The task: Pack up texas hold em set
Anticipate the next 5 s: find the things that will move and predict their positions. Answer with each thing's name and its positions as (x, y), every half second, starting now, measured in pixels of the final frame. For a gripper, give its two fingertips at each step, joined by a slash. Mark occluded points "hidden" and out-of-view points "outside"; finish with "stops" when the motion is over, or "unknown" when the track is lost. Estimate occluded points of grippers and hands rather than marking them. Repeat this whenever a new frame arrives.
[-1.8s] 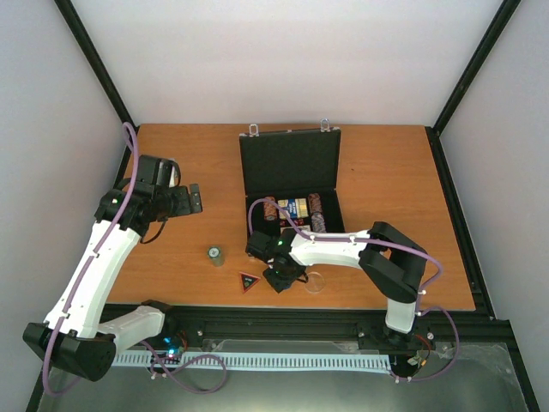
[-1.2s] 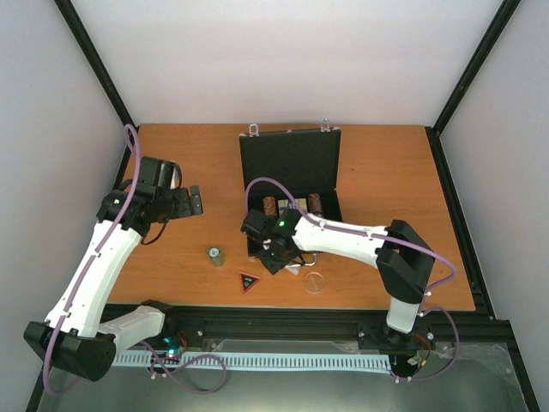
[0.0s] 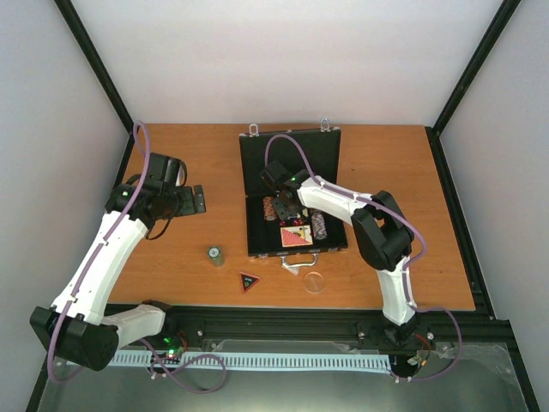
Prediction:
robot's left gripper: (167, 206)/(202, 200) (167, 206)/(202, 200) (167, 206)/(202, 200) (164, 207)/(199, 201) (164, 207)/(199, 202) (164, 206)/(199, 202) (164, 207)/(199, 204) (163, 207)/(199, 204) (158, 199)/(194, 194) (155, 203)/(191, 196) (155, 207)/(191, 200)
robot's right gripper: (284, 211)/(296, 204) (281, 205)/(302, 195) (277, 205)/(303, 193) (273, 209)/(299, 196) (268, 206)/(294, 194) (264, 205)/(289, 193) (264, 202)/(289, 193) (268, 192)/(295, 181) (248, 279)/(270, 254) (238, 299)/(262, 276) (235, 288)/(262, 271)

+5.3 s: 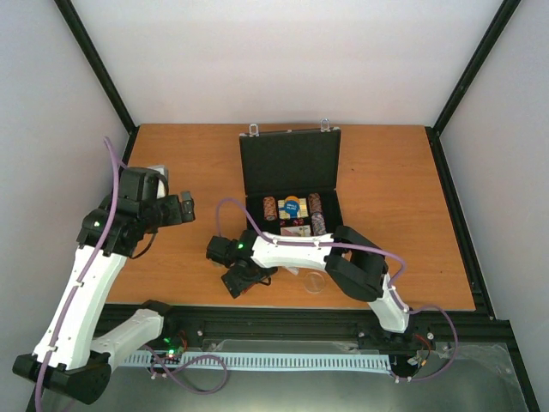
red and black triangular marker: (249, 281) hidden hidden hidden (251, 281) (251, 280) (252, 280) (253, 280) (256, 277) (270, 244) (287, 226)
robot's right gripper: (237, 289)/(264, 273) (239, 291)/(264, 275) (242, 289)/(262, 277) (246, 285)/(266, 271) (241, 286)/(268, 267) (242, 280)/(268, 265) (240, 285)/(264, 270) (247, 282)/(263, 272) (251, 280)/(267, 270) (266, 241)/(284, 233) (281, 229)/(298, 221)

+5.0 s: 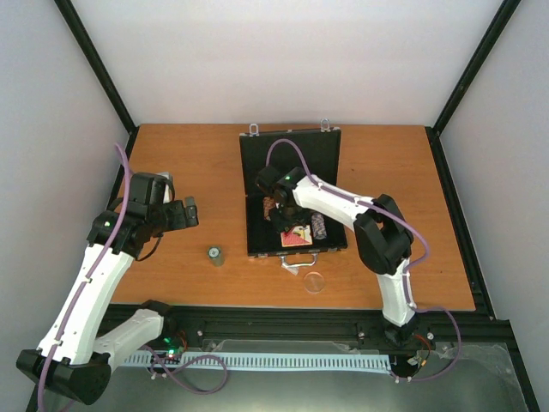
clear round disc: (314, 282) (314, 282) (314, 282) (314, 282) (314, 282) (314, 282) (314, 282) (313, 280) (311, 267) (308, 255) (305, 237)
robot's right gripper: (281, 229)/(298, 221) (282, 228)/(299, 221) (279, 227)/(297, 223) (276, 226)/(303, 222) (279, 221)/(309, 216) (303, 270)/(334, 262) (296, 281)/(326, 271) (300, 285)/(328, 277) (308, 285)/(326, 280) (298, 259)/(317, 254) (295, 233)/(313, 229)

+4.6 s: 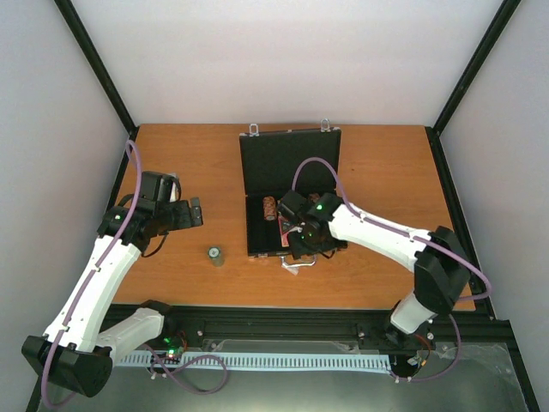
clear round disc: (308, 252) (304, 233) (302, 228) (302, 228) (301, 228) (301, 228) (301, 228) hidden hidden hidden hidden
green poker chip stack: (215, 256) (215, 256) (215, 256) (215, 256) (215, 256) (215, 256) (215, 256) hidden (216, 255) (222, 254) (227, 252)
robot's left gripper: (166, 216)/(200, 210) (166, 217)/(200, 211) (166, 217)/(201, 211) (167, 217)/(201, 211) (168, 217)/(202, 211) (168, 211)/(202, 206) (164, 192)/(199, 185) (145, 187)/(181, 178) stops
robot's right gripper: (296, 253)/(316, 248) (295, 232)/(312, 227) (295, 232)/(312, 227) (293, 231)/(310, 226) (290, 227)/(315, 220) (284, 216)/(314, 208) (235, 241)/(262, 225) (210, 268)/(234, 249) (205, 267)/(226, 251) (214, 256)/(224, 248) (229, 252)/(239, 244)

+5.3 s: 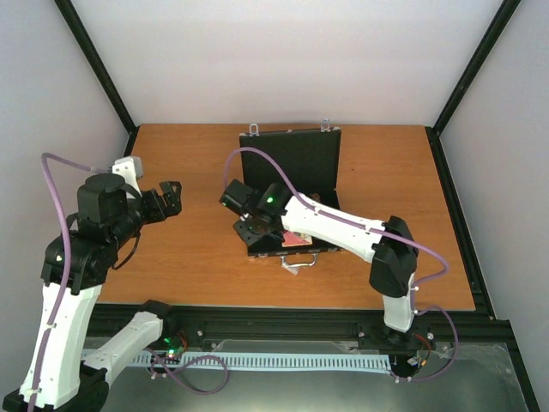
robot's left gripper: (143, 193)/(180, 184) (147, 195)/(183, 186) (148, 195)/(184, 186) (148, 196)/(184, 186) (148, 196)/(184, 187) (149, 196)/(184, 187) (153, 199)/(189, 189) (175, 185)/(209, 176) (184, 178)/(216, 171) stops
robot's right gripper: (247, 233)/(258, 225) (267, 229)/(277, 222) (266, 230)/(276, 223) (265, 229)/(275, 222) (267, 237)/(284, 225) (265, 241)/(289, 223) (281, 218)/(311, 206) (318, 140)/(349, 145) (317, 119)/(342, 129) (318, 116)/(343, 125) (317, 129)/(336, 133)

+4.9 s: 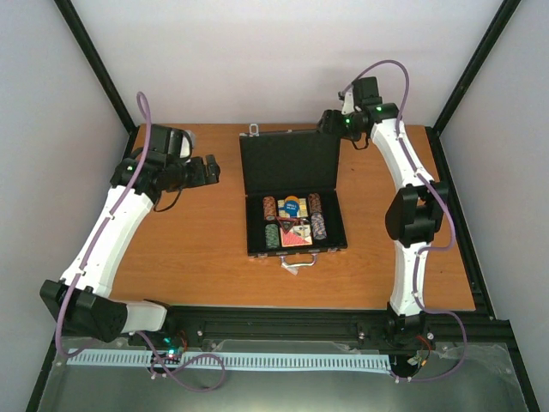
black poker case: (293, 193) (295, 208) (297, 222) stops
robot's left gripper: (187, 177)/(219, 170) (181, 174)/(214, 167) (179, 178)/(212, 170) (198, 197)/(228, 190) (240, 207)/(261, 205) (255, 204)/(267, 202) (265, 208)/(270, 207) (267, 217)/(267, 217) (268, 223)/(268, 223) (286, 190)/(286, 190) (306, 216)/(306, 216)
robot's right gripper: (317, 129)/(336, 133) (324, 142)/(343, 145) (335, 180)/(359, 183) (329, 214)/(353, 219) (340, 259)/(340, 259) (339, 253)/(339, 253) (337, 252)/(338, 252) (337, 254)/(337, 254) (339, 264)/(339, 264) (342, 266)/(342, 266) (338, 264)/(338, 264)

